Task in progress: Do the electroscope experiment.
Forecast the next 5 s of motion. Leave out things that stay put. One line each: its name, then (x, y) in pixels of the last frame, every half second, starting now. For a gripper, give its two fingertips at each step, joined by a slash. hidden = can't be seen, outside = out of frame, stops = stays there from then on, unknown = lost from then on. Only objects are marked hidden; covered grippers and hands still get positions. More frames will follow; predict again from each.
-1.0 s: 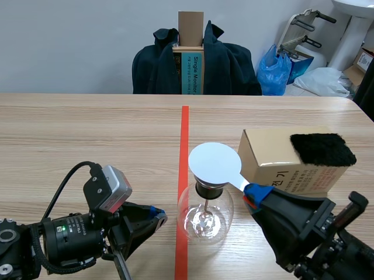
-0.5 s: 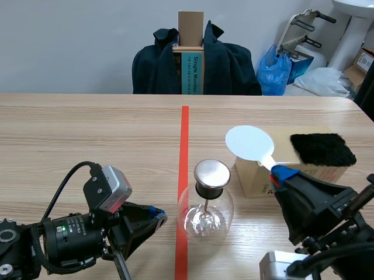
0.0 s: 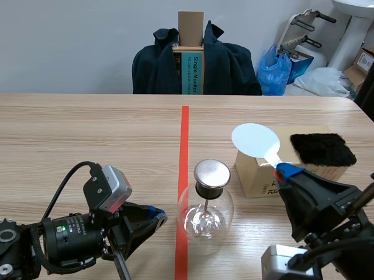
white round paddle with red-taped handle: (261, 146) (237, 161) (212, 176) (236, 163) (259, 151) (273, 142) (230, 162) (219, 170) (222, 168) (247, 155) (274, 144)
robot's right gripper: (277, 174)/(277, 173) (249, 195)/(249, 194) (241, 204)/(241, 204) (241, 204)/(241, 203) (269, 178)/(269, 178) (289, 168)/(290, 167) (255, 189)/(255, 188) (246, 198)/(246, 198) (245, 198)/(246, 198) (264, 182)/(264, 181) (302, 164)/(303, 163)

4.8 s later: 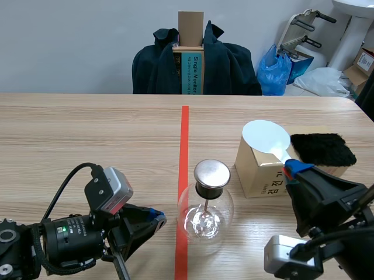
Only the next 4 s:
white round paddle with red-taped handle: (271, 143) (279, 145) (286, 147) (289, 149) (283, 152) (278, 154) stops
robot's left gripper: (161, 217)/(161, 217) (159, 215)/(159, 215) (153, 207)/(153, 207) (156, 204)/(156, 204) (138, 211)/(138, 211) (101, 169)/(136, 239) (98, 165)/(135, 232) stops
robot's right gripper: (286, 169)/(287, 168) (322, 160)/(322, 160) (312, 154)/(313, 153) (295, 161)/(295, 160) (286, 173)/(290, 166) (291, 174)/(296, 165) (293, 190)/(324, 148) (345, 207)/outside (276, 143)/(335, 86)

